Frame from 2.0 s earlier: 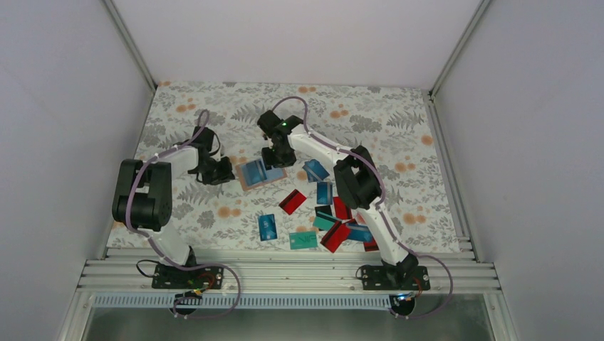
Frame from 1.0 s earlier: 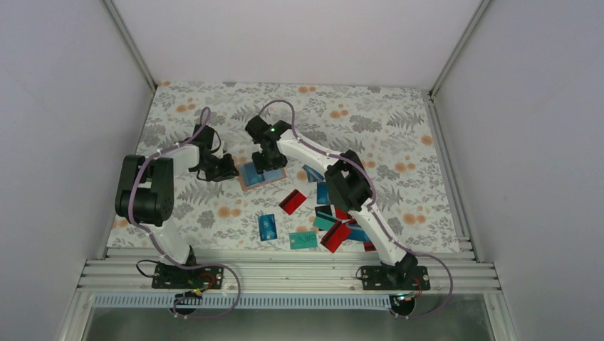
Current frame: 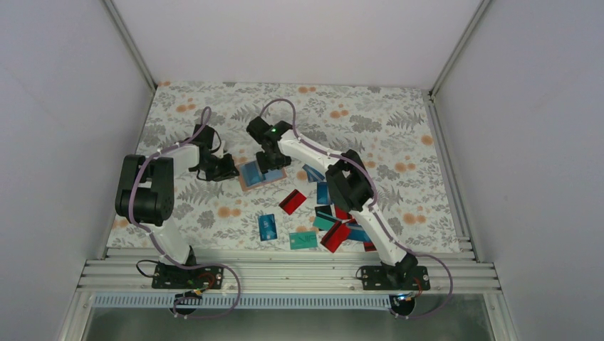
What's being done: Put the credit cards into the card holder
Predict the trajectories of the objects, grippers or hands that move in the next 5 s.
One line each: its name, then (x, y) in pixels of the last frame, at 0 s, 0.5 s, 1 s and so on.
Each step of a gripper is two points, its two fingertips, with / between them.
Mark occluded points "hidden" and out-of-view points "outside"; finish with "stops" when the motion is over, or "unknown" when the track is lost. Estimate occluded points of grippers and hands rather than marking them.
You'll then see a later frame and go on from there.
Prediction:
robot's left gripper: (234, 176)/(238, 174) (234, 176)/(238, 174) (234, 176)/(238, 174) (232, 179)/(236, 177) (233, 178)/(238, 176) (253, 174)/(257, 173) (264, 170)/(268, 169) (261, 170)/(269, 169) (280, 185)/(290, 188) (300, 221)/(308, 226) (304, 233)/(311, 237)
robot's right gripper: (265, 169)/(279, 165) (261, 170)/(276, 165) (257, 173)/(272, 167) (260, 174)/(279, 167) (273, 167)/(293, 161) (259, 164)/(268, 162) (288, 165)/(296, 165) (292, 160)/(303, 160) (314, 191)/(331, 194) (319, 230)/(335, 241) (311, 244)/(325, 258)

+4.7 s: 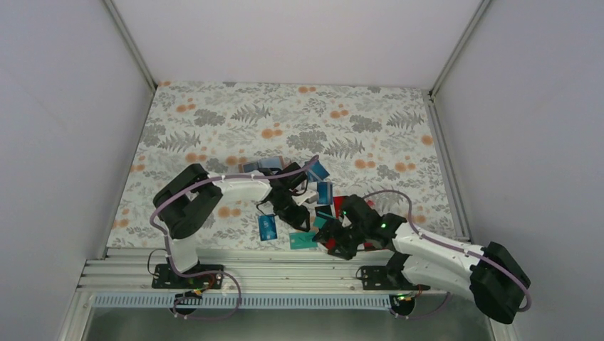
teal credit card: (303, 240) (303, 242) (303, 243) (303, 244) (303, 246) (303, 246) (302, 246) (301, 246) (300, 237) (301, 221) (303, 193)
robot's left gripper: (301, 226)/(308, 231) (304, 233)/(311, 237) (301, 237)/(308, 240) (289, 234)/(299, 238) (270, 250)/(283, 251) (278, 256)/(290, 253) (286, 259)/(298, 254) (292, 256)/(300, 252) (299, 243)/(300, 242) (299, 218)/(300, 218) (302, 191)/(303, 191)
robot's right gripper: (313, 239)/(328, 252) (310, 244)/(322, 258) (312, 243)/(324, 256) (308, 238)/(321, 248) (304, 229)/(316, 233) (308, 234)/(319, 235) (304, 238)/(313, 238) (303, 239)/(312, 240) (303, 239)/(312, 240) (302, 214)/(323, 216) (306, 194)/(317, 197)

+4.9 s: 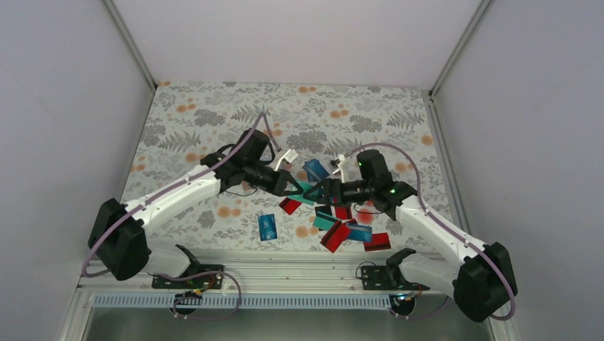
teal credit card: (302, 193) (309, 194) (313, 192) (314, 186) (305, 157) (297, 128) (295, 114) (295, 110) (293, 108) (289, 109) (260, 134)
robot's left gripper: (301, 191)/(301, 191) (308, 191)/(308, 191) (313, 190)/(313, 190) (310, 178)/(313, 179) (290, 141)/(300, 137) (275, 139)/(284, 128) (278, 118)/(281, 109) (284, 113)/(286, 108) (288, 112)/(289, 109) (286, 110)/(286, 109) (248, 133)/(248, 133)
robot's right gripper: (304, 195)/(317, 199) (314, 191)/(317, 193) (314, 195)/(315, 195) (312, 189)/(312, 190) (305, 161)/(305, 162) (294, 130)/(294, 131) (292, 116)/(292, 116) (291, 111)/(291, 112) (289, 111)/(289, 112) (289, 111)/(289, 113) (294, 124)/(299, 132)

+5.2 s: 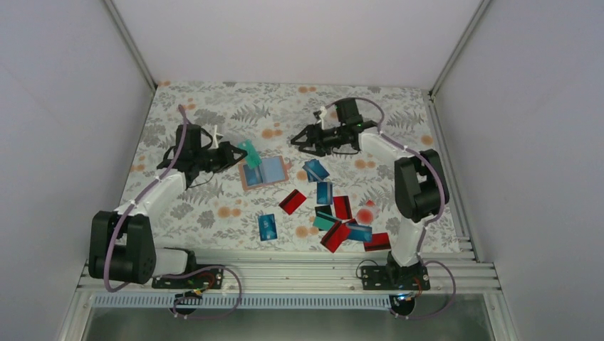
teal credit card: (249, 154) (252, 167) (253, 170) (255, 170) (258, 170) (261, 171) stops
robot's left gripper: (246, 153)/(246, 153) (248, 165)/(249, 165) (250, 167)/(250, 167) (252, 168)/(252, 168) (254, 167)/(255, 167) (257, 170)/(257, 170) stops
robot's right gripper: (291, 142)/(299, 149) (283, 154)/(295, 156) (285, 161)/(291, 161) (290, 163)/(291, 163) (291, 167)/(292, 167) (291, 168)/(293, 168) (291, 169)/(294, 169) (285, 163)/(296, 162) (278, 153)/(285, 152) (284, 164)/(286, 164) (284, 165)/(286, 164)

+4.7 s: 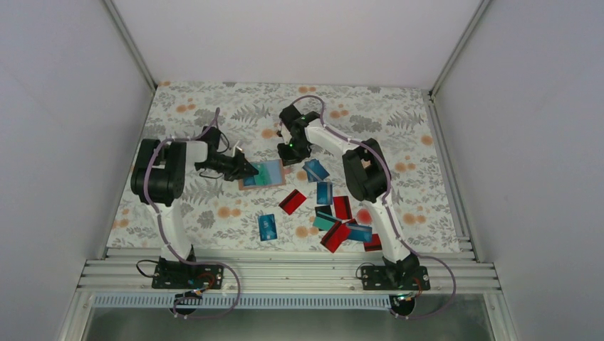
robot's left gripper: (258, 173)/(258, 173) (260, 172)/(260, 172) (263, 171)/(264, 171) (265, 172)/(265, 172) (267, 172)/(268, 171) (267, 172)/(270, 168) (262, 173)/(271, 167) (260, 174)/(274, 167) (261, 173)/(276, 166) (253, 168)/(267, 164) (259, 173)/(261, 172)
robot's right gripper: (284, 165)/(286, 164) (284, 165)/(285, 164) (284, 165)/(285, 165) (284, 165)/(285, 165) (284, 165)/(285, 165) (284, 165)/(285, 165) (282, 166)/(284, 166) (282, 166)/(283, 166) (281, 166)/(283, 166) (277, 157)/(285, 157) (267, 162)/(274, 164)

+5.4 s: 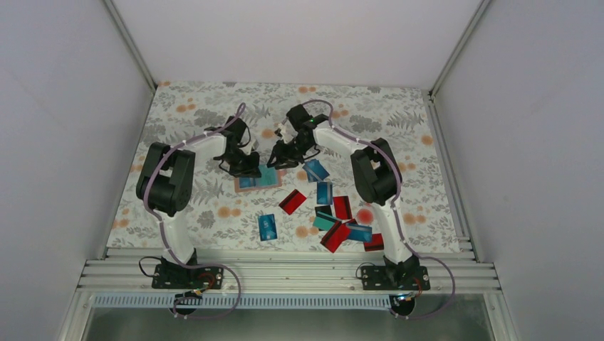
robot's left gripper: (260, 176)/(260, 176) (261, 177)/(261, 177) (261, 177)/(261, 177) (261, 176)/(262, 176) (257, 165)/(257, 165) (234, 170)/(234, 170) (225, 181)/(225, 181) (237, 196)/(242, 196) (266, 216)/(275, 219) (253, 214)/(272, 218) (263, 213)/(277, 216)
robot's right gripper: (269, 166)/(276, 167) (271, 170)/(278, 173) (269, 171)/(276, 174) (265, 170)/(272, 173) (263, 169)/(270, 172) (243, 166)/(250, 169) (210, 176)/(220, 179) (260, 180)/(273, 182) (324, 225)/(343, 233) (302, 215)/(321, 222) (301, 219)/(319, 223)

